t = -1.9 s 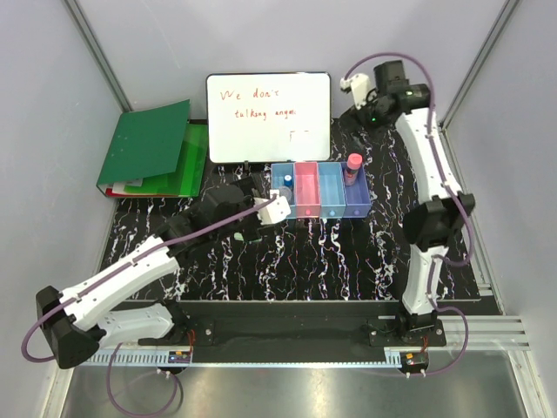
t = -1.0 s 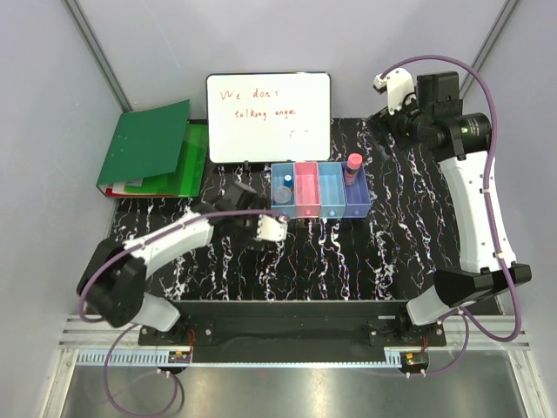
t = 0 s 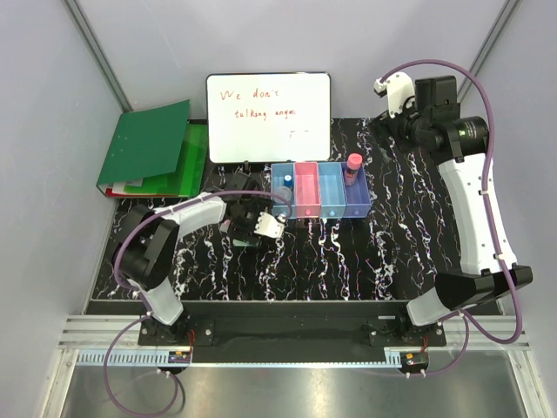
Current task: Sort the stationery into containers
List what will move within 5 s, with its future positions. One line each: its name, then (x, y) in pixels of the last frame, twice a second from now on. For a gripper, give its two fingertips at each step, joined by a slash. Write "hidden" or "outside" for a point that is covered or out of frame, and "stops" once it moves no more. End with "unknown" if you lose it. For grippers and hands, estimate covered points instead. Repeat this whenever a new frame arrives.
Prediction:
robot's left gripper: (257, 210)/(248, 235) (253, 223)/(253, 223) (252, 217)/(251, 218) (273, 177)/(274, 178) (311, 178)/(311, 178) (308, 183)/(308, 183) (307, 174)/(308, 192) (310, 162)/(312, 180) (264, 183)/(265, 211) (249, 224)/(250, 250) (247, 228)/(249, 250)
robot's right gripper: (380, 148)/(411, 129) (381, 148)/(411, 129) (382, 149)/(412, 130) (390, 153)/(421, 134) (417, 161)/(453, 144) (419, 158)/(456, 143) stops

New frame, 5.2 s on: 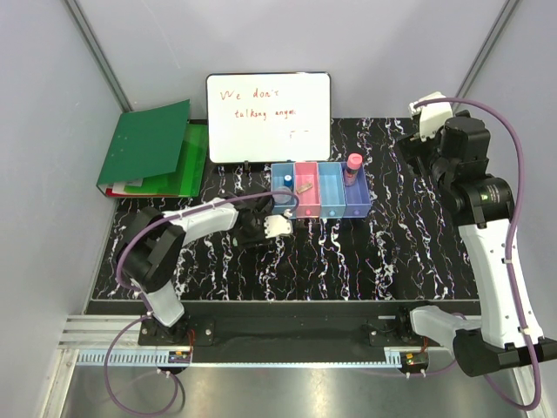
small green highlighter: (247, 242) (246, 242) hidden hidden hidden hidden hidden (309, 192) stops
robot's left gripper: (248, 234)/(249, 247) (248, 238)/(249, 245) (256, 213)/(257, 220) (293, 171)/(296, 177) (311, 180)/(314, 186) (308, 177)/(312, 183) (303, 178)/(309, 185) (298, 178)/(308, 191) (299, 149)/(310, 164) (252, 182)/(264, 209) (238, 172)/(253, 199)
robot's right gripper: (416, 154)/(454, 140) (416, 150)/(455, 136) (416, 150)/(454, 136) (417, 150)/(455, 136) (418, 151)/(457, 137) (418, 152)/(456, 138) (418, 153)/(456, 139) (417, 154)/(456, 140) (412, 160)/(449, 145) (394, 181)/(428, 172) (386, 194)/(415, 186)

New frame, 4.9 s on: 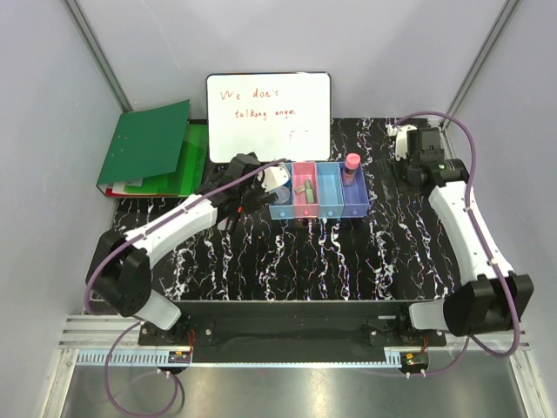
pink highlighter: (225, 213) (225, 213) (225, 213) (225, 213) (225, 213) (225, 213) (224, 212) (222, 211) (224, 206) (251, 176) (282, 162)
robot's left gripper: (239, 171)/(254, 198) (228, 185)/(244, 209) (224, 186)/(241, 209) (218, 197)/(237, 217) (216, 191)/(238, 208) (211, 196)/(233, 209) (221, 209)/(231, 214) (226, 212)/(229, 213) (223, 203)/(227, 205) (251, 175)/(256, 177) (284, 159)/(287, 161)
robot's right gripper: (388, 192)/(419, 183) (384, 180)/(413, 171) (379, 193)/(405, 188) (376, 187)/(402, 181) (377, 186)/(403, 180) (378, 185)/(403, 179) (379, 184)/(405, 178) (380, 180)/(406, 174) (381, 176)/(407, 170) (368, 173)/(393, 166) (349, 165)/(365, 160)

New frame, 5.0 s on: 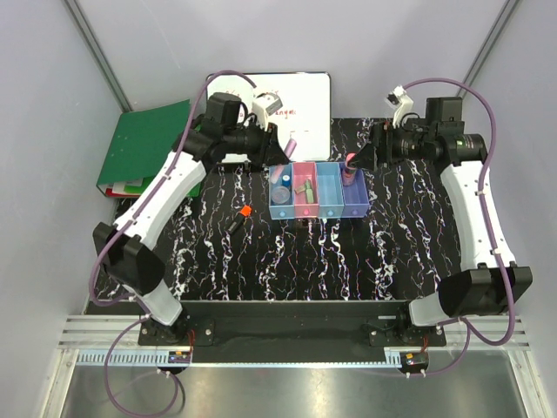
pink highlighter: (283, 161) hidden hidden hidden hidden hidden hidden hidden (358, 144) (349, 159) (334, 179)
robot's left gripper: (286, 158)/(289, 160) (315, 174)/(318, 179) (320, 163)/(323, 169) (325, 169)/(327, 175) (326, 174)/(328, 180) (332, 180)/(335, 185) (336, 172)/(339, 178) (335, 172)/(338, 177) (322, 175)/(337, 204) (286, 164)/(305, 193) (278, 155)/(297, 184)
robot's right gripper: (348, 163)/(364, 159) (338, 151)/(347, 154) (335, 169)/(344, 173) (335, 169)/(345, 172) (337, 168)/(347, 171) (338, 168)/(346, 170) (339, 169)/(347, 171) (343, 169)/(346, 170) (346, 163)/(350, 163) (351, 158)/(356, 157) (335, 176)/(339, 174)

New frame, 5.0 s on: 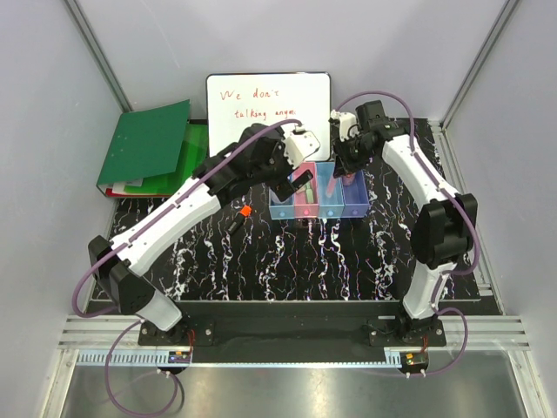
pink highlighter: (333, 180) (332, 186) (325, 190) stops
black highlighter with orange cap: (239, 219) (239, 219) (239, 219) (239, 219) (239, 219) hidden hidden hidden (248, 208) (249, 188) hidden
robot's left gripper: (278, 155)/(297, 184) (282, 150)/(301, 178) (281, 149)/(300, 178) (270, 168)/(288, 195) (243, 201)/(259, 226) (229, 216)/(246, 235) (227, 222)/(243, 237) (237, 227)/(238, 228) (236, 225)/(240, 228) (240, 195)/(244, 198) (272, 180)/(274, 185)
robot's right gripper: (335, 176)/(339, 174) (332, 185)/(336, 184) (323, 189)/(335, 183) (324, 184)/(339, 177) (339, 167)/(357, 156) (343, 162)/(362, 151) (343, 162)/(362, 151) (342, 158)/(362, 148) (342, 157)/(362, 147) (339, 156)/(359, 147) (320, 165)/(335, 159)

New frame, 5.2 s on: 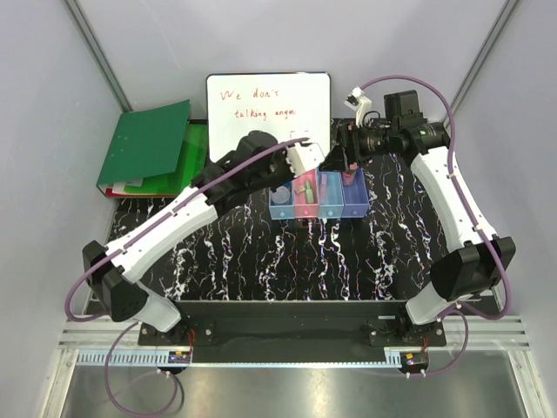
black highlighter with orange cap: hidden hidden hidden hidden (337, 178) (335, 188) (332, 191) stops
robot's left gripper: (290, 164)/(293, 170) (306, 175)/(308, 182) (306, 173)/(308, 179) (287, 176)/(299, 207) (270, 171)/(285, 201) (265, 166)/(282, 196) (262, 163)/(280, 193) (260, 165)/(278, 194) (259, 170)/(276, 199) (246, 176)/(265, 203) (243, 181)/(265, 200)
robot's right gripper: (319, 168)/(332, 163) (321, 168)/(330, 164) (326, 169)/(327, 169) (332, 168)/(334, 167) (343, 178)/(345, 177) (335, 193)/(336, 192) (330, 198)/(332, 197) (322, 190)/(336, 181) (319, 178)/(333, 168) (352, 152)/(366, 146) (362, 177)/(374, 172)

